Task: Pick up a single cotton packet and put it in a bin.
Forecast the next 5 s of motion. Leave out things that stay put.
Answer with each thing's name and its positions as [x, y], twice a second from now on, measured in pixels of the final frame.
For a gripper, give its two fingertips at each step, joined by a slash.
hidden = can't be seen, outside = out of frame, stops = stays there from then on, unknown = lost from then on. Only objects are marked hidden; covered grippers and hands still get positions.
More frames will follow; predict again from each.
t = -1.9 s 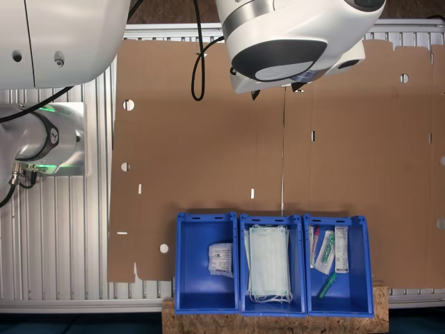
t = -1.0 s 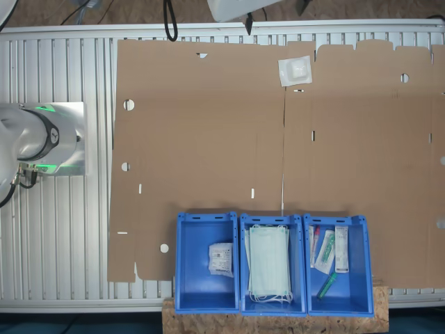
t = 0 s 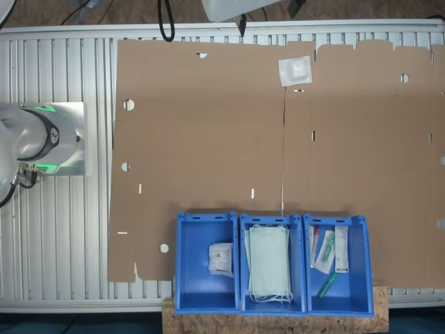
gripper: [242, 37]/[291, 19] [242, 37]/[291, 19] [241, 37]/[291, 19] [241, 37]/[290, 19] [241, 38]/[290, 20] [243, 39]/[290, 22] [251, 39]/[292, 23] [261, 42]/[297, 26] [273, 44]/[306, 28] [285, 45]/[317, 29] [288, 52]/[318, 38]

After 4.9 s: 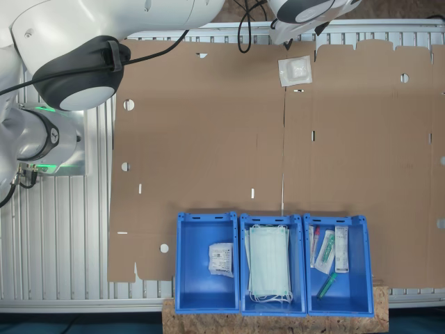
gripper: [288, 51]/[318, 36] [290, 59]/[319, 45] [288, 68]/[316, 55] [284, 77]/[312, 66] [285, 84]/[313, 73] [285, 84]/[313, 73] [285, 82]/[312, 71] [285, 81]/[312, 69] [284, 79]/[312, 68] [284, 79]/[311, 67] [287, 77]/[308, 68]

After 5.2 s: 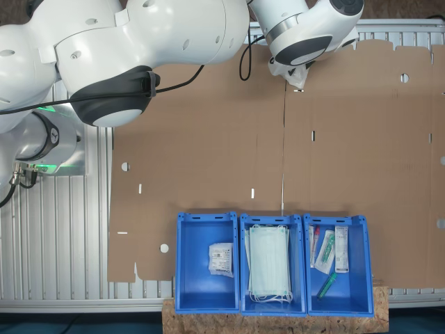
white cotton packet: [296, 70] [298, 68] [298, 65] [299, 63] [302, 51] [288, 48] [256, 86] [241, 160] [225, 235] [216, 253] [209, 270]
gripper: [290, 76]/[306, 69] [298, 72]/[303, 70] [298, 69]/[304, 67] [299, 67]/[304, 64] [303, 56]/[309, 52] [287, 51]/[293, 47] [256, 89]/[262, 86] [240, 160]/[247, 158] [225, 232]/[232, 230] [214, 250]/[221, 250] [207, 267]/[214, 267]

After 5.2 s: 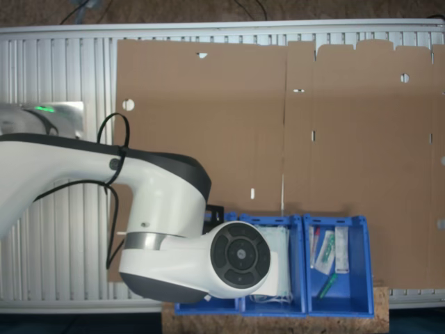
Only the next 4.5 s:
gripper: [204, 274]/[211, 274] [204, 275]/[211, 275] [204, 276]/[212, 276] [194, 276]/[222, 276] [188, 276]/[227, 276] stops

